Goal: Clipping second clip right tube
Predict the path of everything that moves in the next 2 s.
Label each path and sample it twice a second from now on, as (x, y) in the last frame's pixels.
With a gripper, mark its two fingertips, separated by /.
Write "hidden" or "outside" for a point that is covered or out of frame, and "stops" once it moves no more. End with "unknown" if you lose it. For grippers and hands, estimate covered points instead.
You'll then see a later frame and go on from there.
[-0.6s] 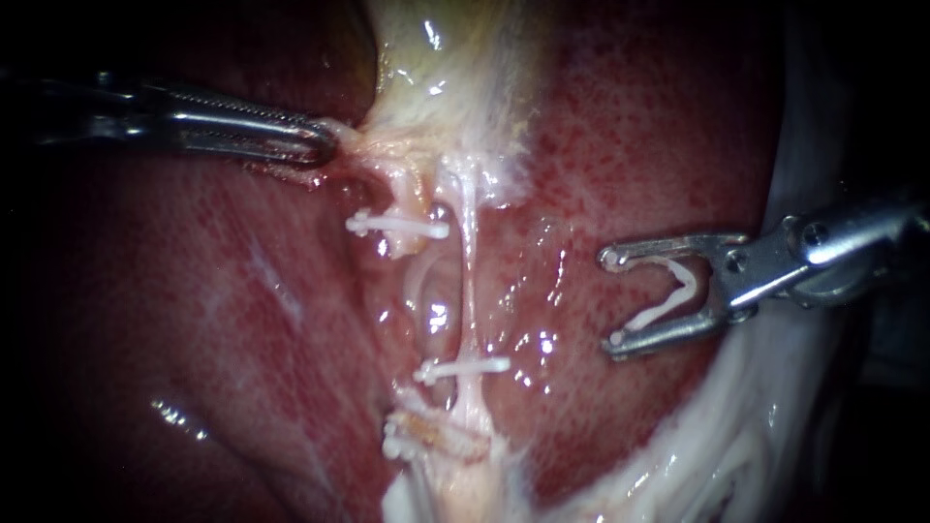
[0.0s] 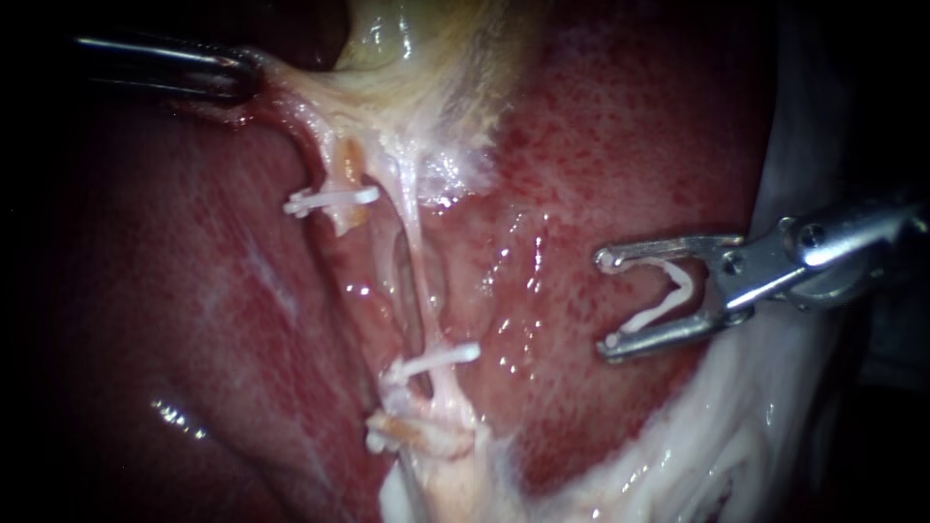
white surgical clip: (655, 295) (565, 309) (524, 322) (483, 334) (442, 346)
right gripper: (599, 259)/(603, 349) (510, 275)/(509, 363) (466, 290)/(468, 371) (422, 306)/(428, 380) (378, 321)/(388, 388)

